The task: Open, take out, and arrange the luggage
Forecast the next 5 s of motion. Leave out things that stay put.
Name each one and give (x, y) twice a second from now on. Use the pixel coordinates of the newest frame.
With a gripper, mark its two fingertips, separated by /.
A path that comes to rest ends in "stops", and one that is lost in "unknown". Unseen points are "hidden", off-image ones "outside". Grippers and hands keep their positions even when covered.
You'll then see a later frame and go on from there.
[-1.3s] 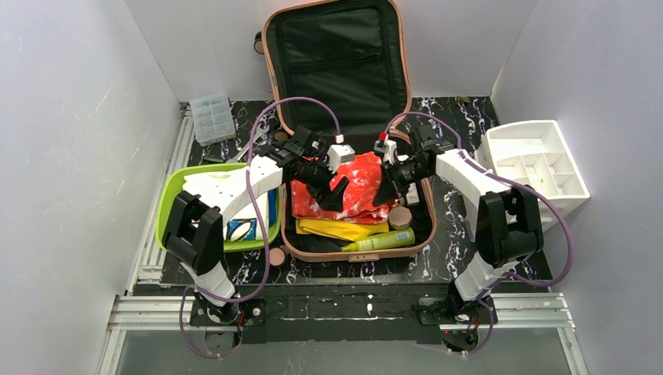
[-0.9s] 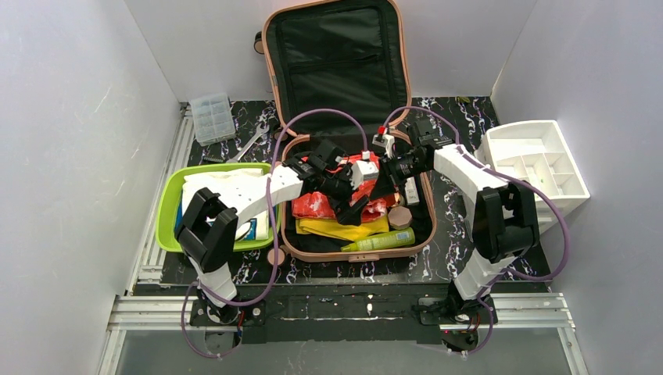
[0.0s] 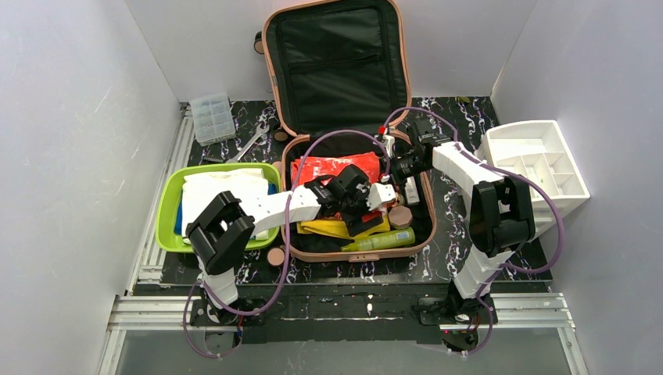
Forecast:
robot's left gripper: (356, 203)/(366, 230) (360, 208)/(361, 211) (355, 209)/(356, 213) (350, 207)/(354, 215) (349, 207)/(351, 211) (348, 205)/(350, 209) (342, 198)/(351, 213) (313, 181)/(325, 196) (301, 187)/(313, 201) (302, 189)/(313, 203) (310, 182)/(321, 195)
robot's right gripper: (371, 196)/(371, 196) (371, 197)/(376, 194) (375, 177)/(386, 176) (373, 183)/(384, 188) (373, 191)/(385, 200) (370, 183)/(380, 196) (363, 185)/(373, 198) (361, 184)/(368, 196) (351, 184)/(360, 194) (345, 192)/(359, 196) (352, 191)/(368, 197)

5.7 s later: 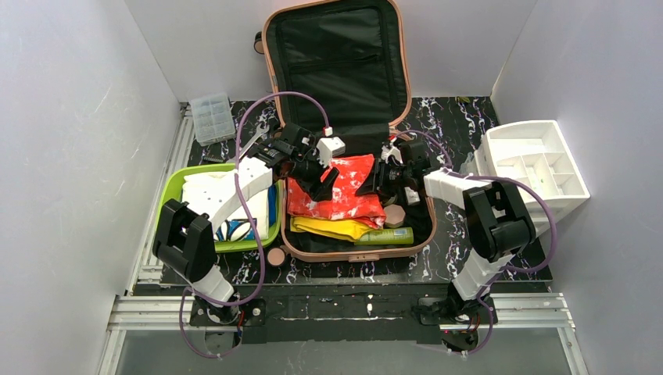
red and white tie-dye garment: (337, 190) (339, 186) (353, 172) (367, 158) (386, 144) (405, 130) (424, 132) (438, 150) (444, 154) stops
robot's left gripper: (321, 184)/(332, 198) (301, 174)/(317, 189) (289, 175)/(309, 188) (309, 176)/(329, 184) (304, 152)/(319, 160) (323, 154)/(333, 157) (365, 162)/(373, 162) (390, 162)/(398, 163) (393, 158)/(402, 161) (404, 160)/(412, 163) (409, 164)/(410, 164)
robot's right gripper: (357, 192)/(363, 195) (357, 183)/(359, 184) (367, 162)/(370, 161) (388, 152)/(391, 152) (381, 113)/(383, 112) (395, 108)/(397, 108) (444, 145)/(448, 145) (466, 156)/(469, 156) (479, 157)/(482, 157) stops

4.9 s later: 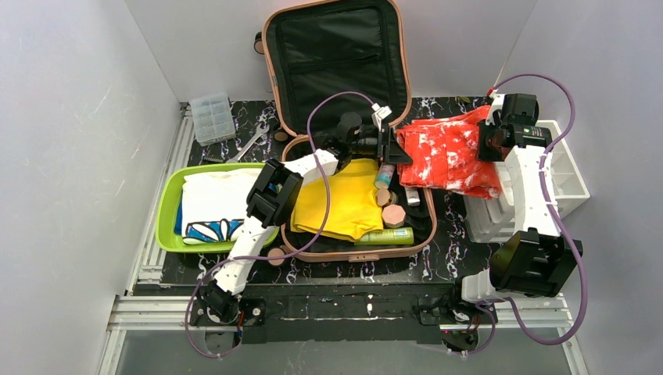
red and white tie-dye garment: (449, 154) (449, 153) (437, 148) (379, 135) (285, 156) (236, 178) (225, 192) (222, 196) stops
robot's left gripper: (406, 161)/(413, 162) (409, 164)/(409, 164) (398, 153)/(398, 152) (338, 137)/(339, 137) (238, 166)/(240, 166) (192, 188)/(194, 188) (186, 197)/(188, 197) (184, 197)/(186, 197) (169, 195)/(191, 191) (176, 175)/(200, 174) (244, 177)/(245, 177)
robot's right gripper: (481, 156)/(484, 156) (480, 156)/(483, 156) (465, 150)/(468, 150) (399, 137)/(401, 137) (298, 160)/(300, 159) (251, 182)/(253, 181) (243, 198)/(245, 197) (238, 208)/(251, 199) (241, 206)/(259, 189) (249, 173)/(262, 159) (338, 131)/(347, 126)

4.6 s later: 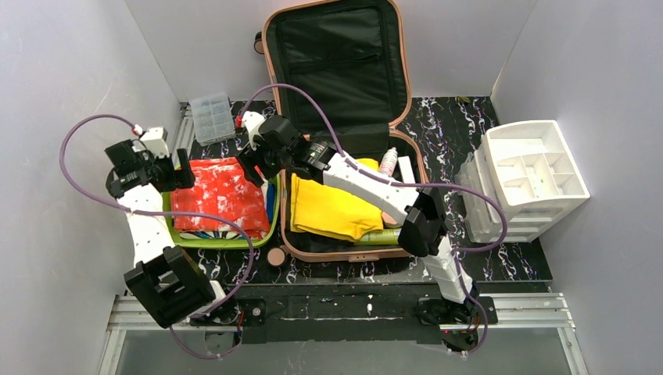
folded yellow garment: (336, 200) (336, 200) (336, 200) (336, 200) (336, 200) (336, 198) (337, 195) (342, 191) stops
robot's left gripper: (167, 180)/(195, 177) (241, 174)/(243, 175) (236, 175)/(248, 178) (259, 142)/(281, 153) (267, 159)/(291, 167) (235, 159)/(259, 158) (240, 160)/(263, 159) (270, 174)/(291, 170) (279, 181)/(299, 173) (289, 184)/(308, 172) (298, 196)/(315, 175)
robot's right gripper: (246, 176)/(262, 160) (327, 134)/(335, 128) (352, 141)/(364, 133) (359, 167)/(375, 157) (324, 211)/(324, 183) (308, 238)/(305, 211) (308, 214)/(308, 212) (315, 200)/(316, 196) (325, 180)/(326, 176) (325, 179)/(327, 175) (328, 176)/(330, 172)

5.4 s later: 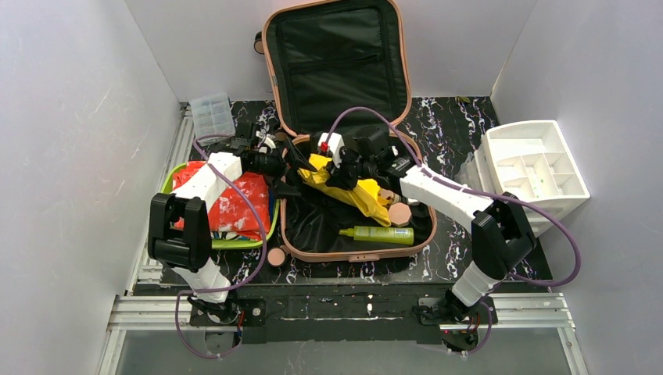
folded yellow garment: (346, 190) (346, 192) (346, 193) (345, 192) (347, 192) (349, 193) (337, 187) (317, 178) (289, 177) (259, 183) (227, 191)
robot's left gripper: (301, 194)/(316, 170) (309, 192)/(324, 168) (310, 193)/(326, 169) (311, 193)/(328, 170) (314, 193)/(331, 170) (315, 195)/(332, 172) (322, 194)/(325, 190) (332, 176)/(335, 174) (298, 163)/(301, 162) (245, 180)/(249, 178) (201, 191)/(205, 189)
robot's right gripper: (328, 180)/(330, 176) (326, 189)/(327, 186) (324, 193)/(325, 190) (322, 188)/(323, 184) (328, 179)/(330, 175) (321, 192)/(322, 188) (320, 203)/(323, 189) (327, 175)/(336, 151) (352, 178)/(366, 162) (345, 197)/(357, 179) (334, 220)/(344, 200)

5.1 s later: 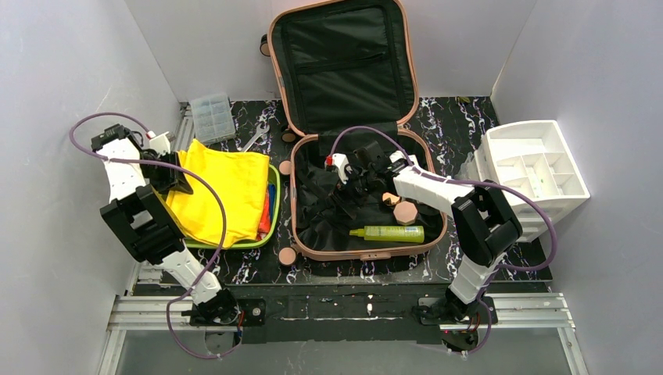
robot's left gripper: (187, 193)/(191, 192) (185, 202)/(190, 200) (158, 185)/(186, 177) (201, 193)/(202, 193) (207, 180)/(209, 179) (247, 190)/(248, 190) (219, 164)/(240, 171) (238, 220)/(241, 241) (256, 236)/(256, 250) (255, 246)/(256, 254) (258, 234)/(259, 237)
robot's right gripper: (335, 218)/(345, 199) (336, 216)/(346, 195) (343, 205)/(354, 184) (345, 202)/(357, 182) (345, 203)/(357, 182) (348, 199)/(360, 178) (349, 199)/(359, 177) (349, 200)/(359, 178) stops

